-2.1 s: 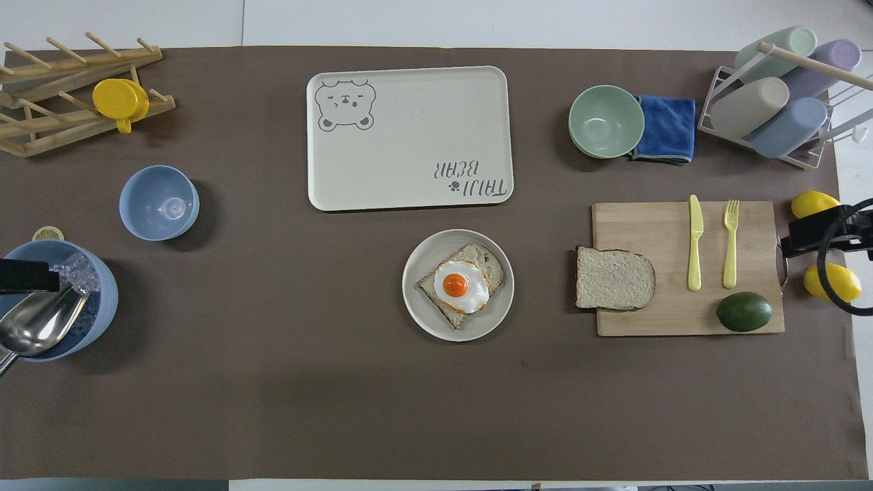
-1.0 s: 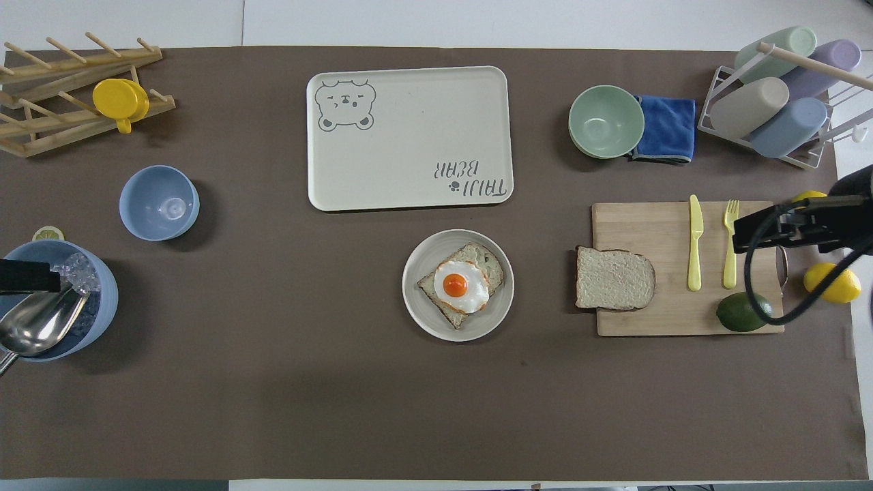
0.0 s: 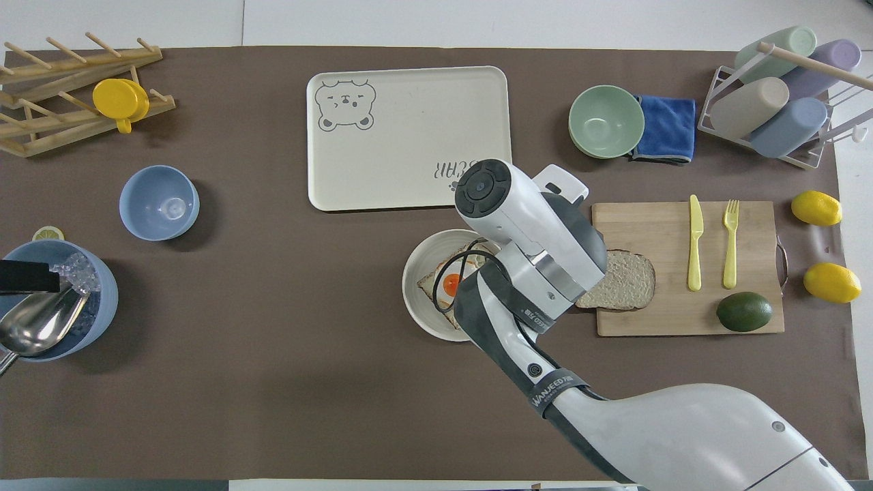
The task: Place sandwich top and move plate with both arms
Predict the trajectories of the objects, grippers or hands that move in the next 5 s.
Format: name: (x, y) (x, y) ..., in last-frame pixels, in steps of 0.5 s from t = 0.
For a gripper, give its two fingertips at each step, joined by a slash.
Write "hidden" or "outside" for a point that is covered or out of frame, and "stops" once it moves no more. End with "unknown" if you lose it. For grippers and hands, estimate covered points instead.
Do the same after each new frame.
plain bread slice: (614, 280) (614, 280) (614, 280) (604, 277) (546, 274) (472, 297) (472, 284) stops
robot's left gripper: (38, 280)/outside (37, 280)/outside (36, 280)/outside (37, 280)/outside (36, 280)/outside (30, 281)/outside (15, 282)/outside (13, 282)/outside (9, 282)/outside (23, 280)/outside (186, 260)/(116, 278)
robot's right gripper: (591, 252)/(541, 257) (610, 266)/(561, 268) (606, 271)/(571, 273) (586, 271)/(580, 271) (536, 263)/(531, 264) (448, 294)/(445, 295) (452, 276)/(448, 277) (445, 279)/(441, 280) (459, 263)/(425, 268) (587, 208)/(524, 201) (740, 224)/(666, 217)

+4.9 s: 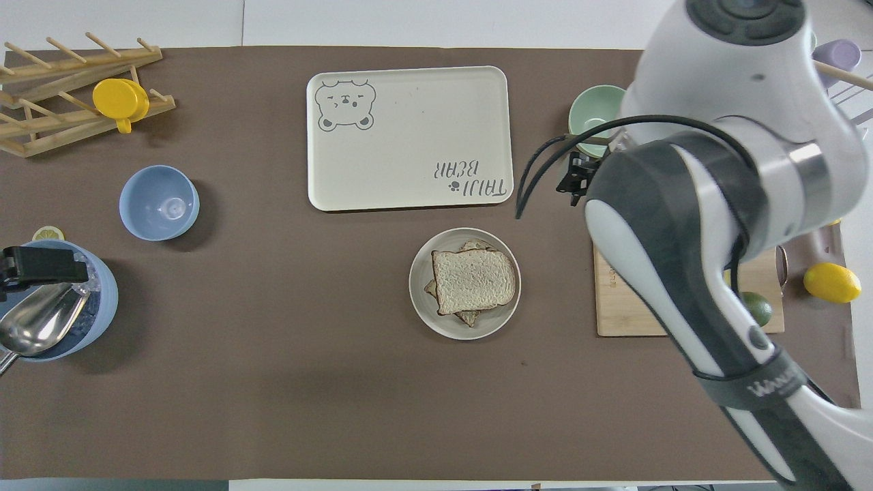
plain bread slice: (473, 280) (473, 280) (473, 280) (473, 280) (473, 280) (474, 278) (473, 262) (458, 237) (430, 188) (409, 139) (406, 127)
round white plate: (465, 284) (465, 284) (465, 284) (465, 284) (465, 284) (465, 283) (464, 270) (449, 248) (423, 203) (405, 155) (402, 142)
bread slice with fried egg: (468, 284) (468, 284) (468, 284) (468, 284) (468, 284) (468, 283) (466, 270) (452, 248) (426, 202) (408, 154) (404, 141)
robot's left gripper: (132, 264)/(57, 284) (291, 245)/(234, 261) (387, 237)/(339, 251) (414, 249)/(370, 261) (424, 269)/(385, 277) (414, 277)/(407, 279) (412, 278)/(410, 278) (394, 260)/(393, 260) (350, 198)/(348, 199) (355, 162)/(354, 163) (353, 162)/(352, 163)
robot's right gripper: (719, 214)/(647, 206) (766, 252)/(692, 246) (809, 247)/(740, 241) (846, 237)/(774, 231) stops

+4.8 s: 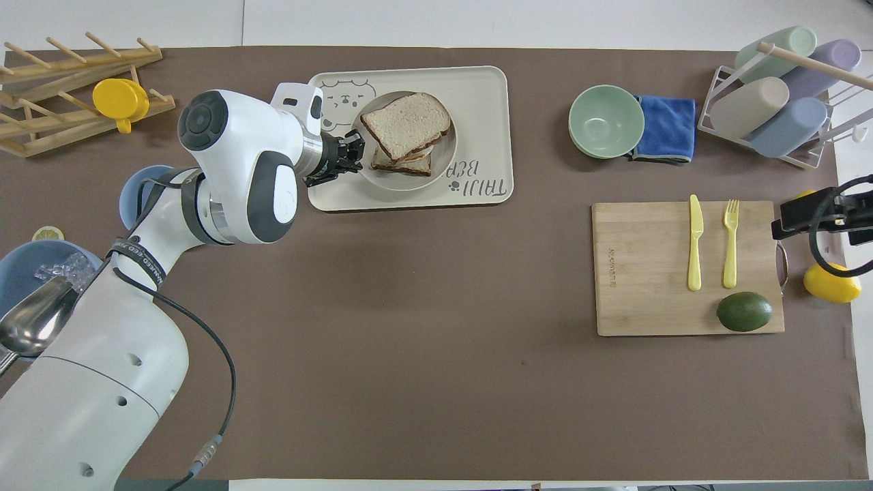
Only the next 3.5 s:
robot's left gripper: (353, 160)/(351, 161) (360, 158)/(347, 169) (319, 130)/(281, 162) (247, 131)/(199, 163) (185, 130)/(133, 168) (146, 156)/(83, 190) (106, 226)/(29, 249) (103, 231)/(30, 242)

